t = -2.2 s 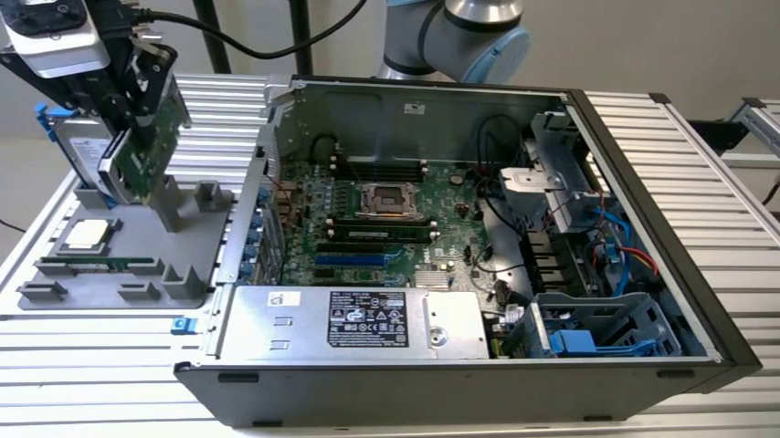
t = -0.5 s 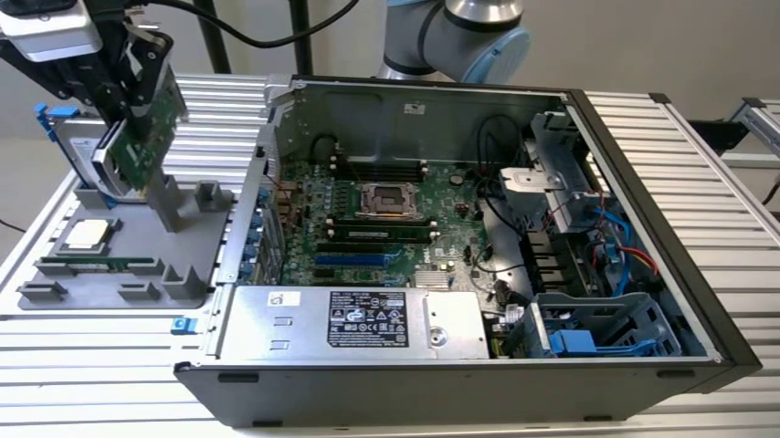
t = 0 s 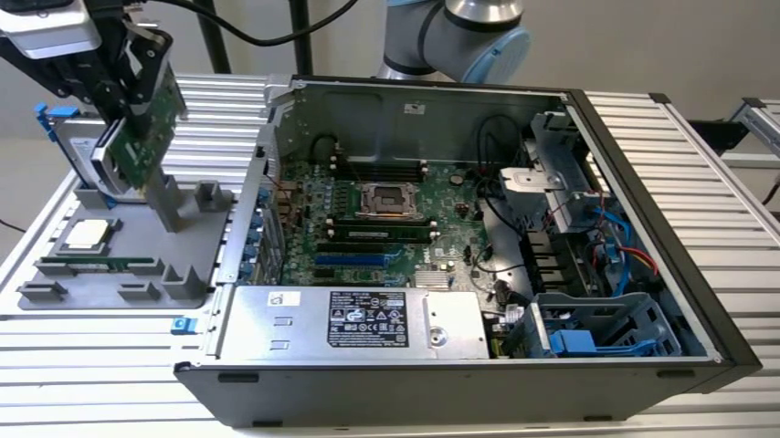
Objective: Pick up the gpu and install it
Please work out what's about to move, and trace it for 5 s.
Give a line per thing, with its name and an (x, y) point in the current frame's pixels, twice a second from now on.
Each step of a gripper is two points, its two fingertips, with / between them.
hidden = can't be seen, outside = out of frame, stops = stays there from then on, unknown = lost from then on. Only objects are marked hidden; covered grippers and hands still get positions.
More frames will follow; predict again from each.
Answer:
green graphics card: (139, 134) (139, 132) (138, 130) (137, 129) (136, 127) (135, 127) (135, 125) (134, 124) stops
gripper: (132, 132)/(132, 132) (131, 131)/(131, 131) (131, 130)/(131, 130) (130, 129)/(130, 129) (130, 128)/(130, 128) (129, 127)/(129, 127) (129, 126)/(129, 126) (127, 123)/(127, 123) (126, 121)/(126, 121) stops

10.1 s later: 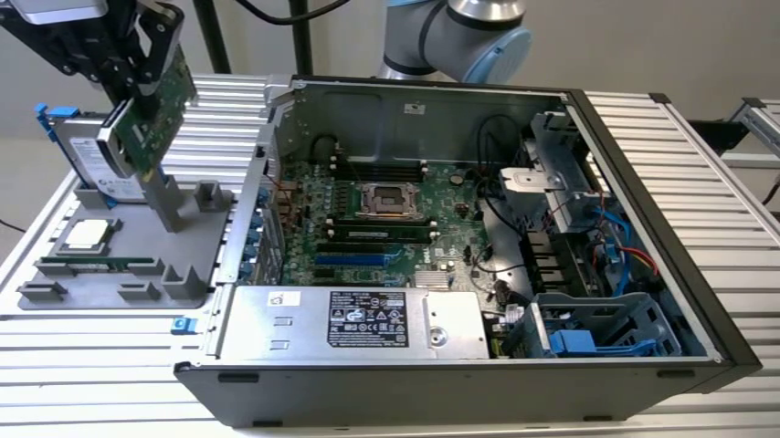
green graphics card: (146, 119) (150, 120) (154, 121) (158, 122) (162, 122) (166, 123) (170, 123) (174, 124) stops
gripper: (140, 114)/(140, 114) (143, 114)/(143, 114) (147, 114)/(147, 114) (152, 114)/(152, 114) (156, 114)/(156, 114) (161, 115)/(161, 115) (166, 115)/(166, 115) (170, 115)/(170, 115) (172, 115)/(172, 115) stops

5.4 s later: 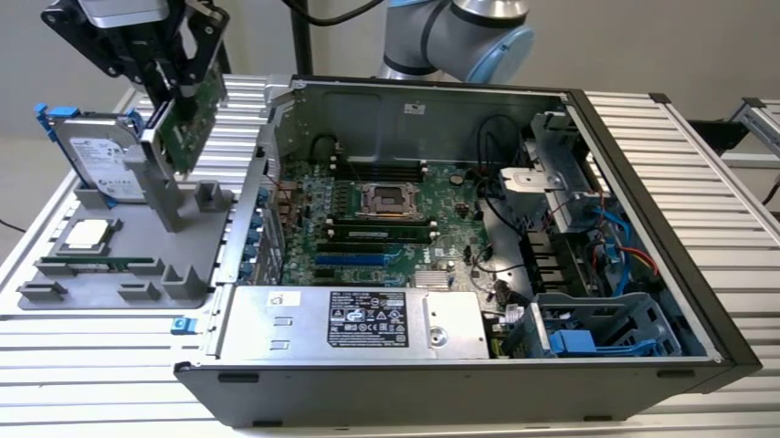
green graphics card: (182, 124) (184, 124) (187, 124) (190, 124) (192, 124) (194, 124) (197, 124) (199, 124) (202, 124) stops
gripper: (179, 115)/(179, 115) (181, 115)/(181, 115) (184, 115)/(184, 115) (186, 115)/(186, 115) (188, 115)/(188, 115) (191, 115)/(191, 115) (193, 116)/(193, 116) (196, 116)/(196, 116) (198, 116)/(198, 116) stops

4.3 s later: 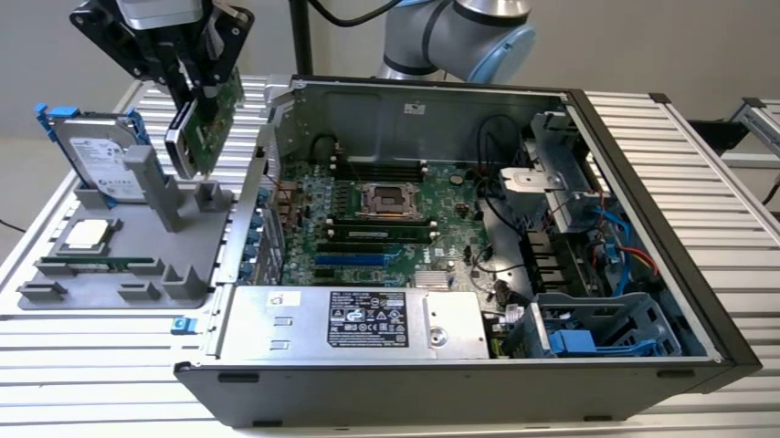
green graphics card: (204, 124) (206, 124) (209, 124) (211, 124) (215, 124) (217, 124) (220, 124) (223, 124) (225, 124) stops
gripper: (200, 116)/(200, 116) (203, 116)/(203, 116) (206, 116)/(206, 116) (208, 116)/(208, 116) (211, 116)/(211, 116) (215, 116)/(215, 116) (218, 116)/(218, 116) (220, 116)/(220, 116) (223, 116)/(223, 116) stops

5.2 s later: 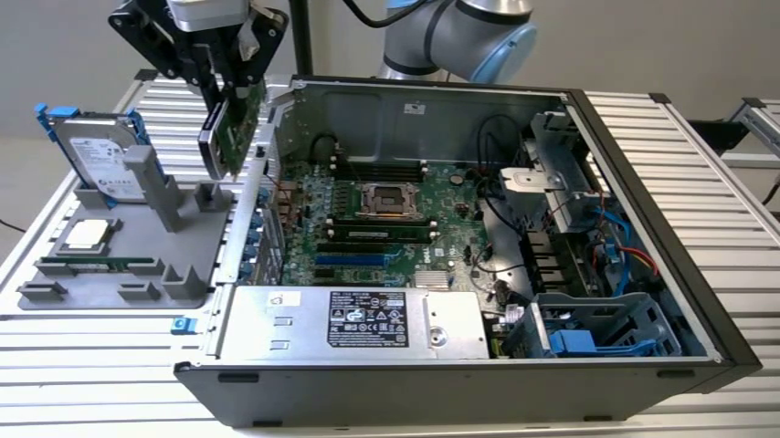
green graphics card: (232, 124) (234, 124) (237, 124) (239, 124) (242, 124) (245, 124) (247, 124) (250, 124) (254, 124) stops
gripper: (230, 117)/(230, 117) (232, 117)/(232, 117) (235, 117)/(235, 117) (238, 117)/(238, 117) (242, 117)/(242, 117) (245, 117)/(245, 117) (248, 117)/(248, 117) (251, 117)/(251, 117) (253, 117)/(253, 117) (256, 117)/(256, 117) (260, 117)/(260, 117)

